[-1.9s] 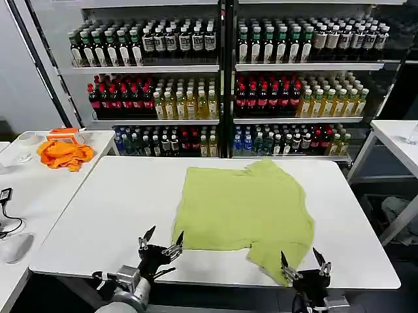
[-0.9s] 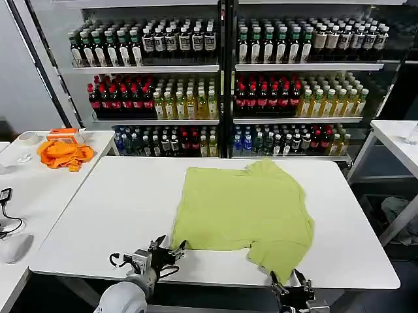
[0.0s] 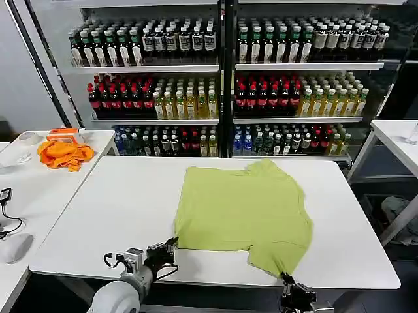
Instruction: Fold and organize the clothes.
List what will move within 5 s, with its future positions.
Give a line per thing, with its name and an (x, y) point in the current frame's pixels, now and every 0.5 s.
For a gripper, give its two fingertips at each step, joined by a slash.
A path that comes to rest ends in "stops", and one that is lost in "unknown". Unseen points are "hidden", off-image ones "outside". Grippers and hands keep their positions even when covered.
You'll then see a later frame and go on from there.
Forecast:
light green T-shirt: (246, 213) (243, 215) (242, 212) (241, 207) (240, 203) (240, 203) (240, 204) (241, 205) (241, 206) (242, 211) (241, 222)
robot's left gripper: (177, 237)/(178, 237) (170, 237)/(171, 237) (169, 229)/(169, 229) (172, 217)/(172, 218) (180, 212)/(180, 212) (172, 211)/(192, 214) (168, 216)/(188, 218) (177, 221)/(180, 221) (178, 224)/(178, 224) (179, 227)/(180, 227) (173, 238)/(174, 239)
robot's right gripper: (285, 271)/(285, 271) (296, 259)/(296, 259) (302, 233)/(302, 233) (297, 211)/(297, 211) (290, 206)/(290, 206) (277, 214)/(297, 206) (292, 221)/(315, 216) (302, 233)/(302, 233) (297, 237)/(297, 237) (298, 242)/(298, 242) (291, 260)/(315, 255)

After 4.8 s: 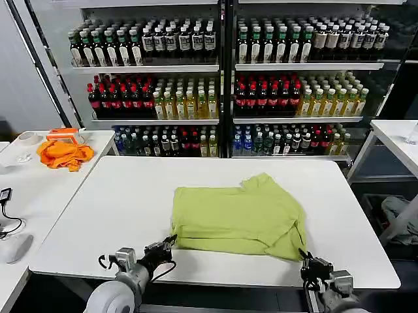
light green T-shirt: (242, 218) (241, 230) (240, 230) (239, 230) (238, 230) (237, 229) (237, 227) (236, 226) (236, 225) (235, 230) (237, 238)
robot's left gripper: (176, 234)/(176, 234) (159, 245)/(181, 247) (151, 230)/(173, 232) (161, 204)/(181, 206) (173, 193)/(192, 195) (182, 196)/(182, 196) (183, 199)/(183, 199) (179, 196)/(179, 196) (173, 192)/(173, 192) (173, 201)/(174, 201) (176, 216)/(176, 216)
robot's right gripper: (301, 252)/(301, 252) (296, 258)/(321, 252) (294, 228)/(317, 223) (275, 199)/(296, 196) (262, 187)/(280, 185) (265, 184)/(265, 184) (264, 185)/(264, 185) (265, 182)/(265, 182) (272, 181)/(272, 181) (283, 195)/(283, 195) (292, 219)/(292, 219)

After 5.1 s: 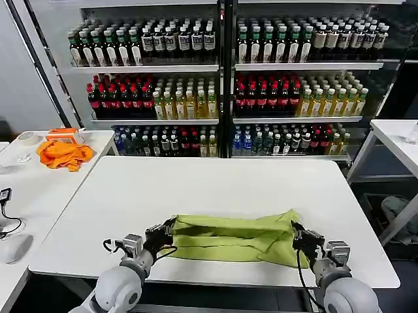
light green T-shirt: (238, 239) (238, 240) (238, 240) (238, 240) (231, 239) (207, 235) (192, 231) (208, 233) (213, 235) stops
robot's left gripper: (174, 217)/(177, 217) (162, 220)/(183, 223) (160, 227)/(181, 228) (174, 232)/(174, 232) (174, 230)/(174, 230) (140, 222)/(140, 222) (133, 201)/(133, 201) (192, 208)/(192, 208) (223, 221)/(238, 214) (220, 219)/(237, 215) (173, 221)/(191, 217)
robot's right gripper: (293, 222)/(293, 222) (282, 230)/(305, 229) (285, 237)/(309, 236) (286, 241)/(310, 240) (288, 241)/(312, 241) (288, 239)/(312, 239) (285, 238)/(309, 237) (287, 236)/(311, 235) (285, 235)/(309, 234) stops

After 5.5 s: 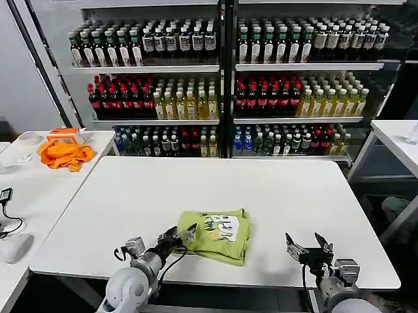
light green T-shirt: (214, 235) (215, 235) (204, 233) (156, 222) (116, 223) (141, 224) (185, 218) (219, 218) stops
robot's left gripper: (177, 228)/(194, 224) (191, 227)/(192, 227) (191, 225)/(192, 225) (156, 209)/(156, 208) (104, 184)/(104, 184) (156, 210)/(157, 210) (206, 210)/(207, 210) (242, 192)/(262, 195) (218, 181)/(237, 179) (158, 191)/(178, 187) (131, 203)/(151, 198)
robot's right gripper: (288, 234)/(312, 233) (288, 234)/(312, 233) (289, 233)/(313, 232) (287, 231)/(311, 230) (278, 229)/(302, 228) (281, 231)/(305, 230) (284, 228)/(308, 228) (288, 223)/(312, 223) (278, 216)/(300, 215) (251, 210)/(271, 211) (250, 204)/(250, 204)

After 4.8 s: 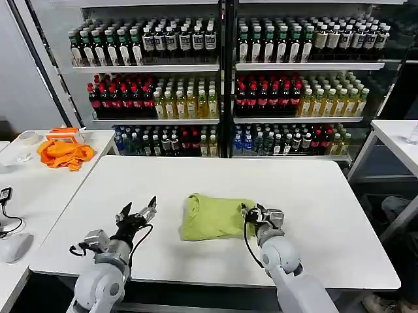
light green T-shirt: (219, 218) (225, 216) (234, 214) (239, 213) stops
robot's left gripper: (137, 199)/(157, 194) (128, 206)/(148, 201) (128, 211)/(149, 205) (133, 211)/(154, 206) (140, 203)/(163, 202) (142, 201)/(166, 203) (141, 204)/(166, 207) (139, 208)/(164, 210) (143, 210)/(168, 213) (145, 210)/(170, 213) (148, 210)/(173, 213)
robot's right gripper: (250, 206)/(250, 206) (250, 205)/(250, 205) (260, 198)/(260, 198) (262, 192)/(282, 192) (277, 194)/(300, 192) (295, 205)/(321, 203) (305, 208)/(332, 207) (307, 211)/(335, 209) stops

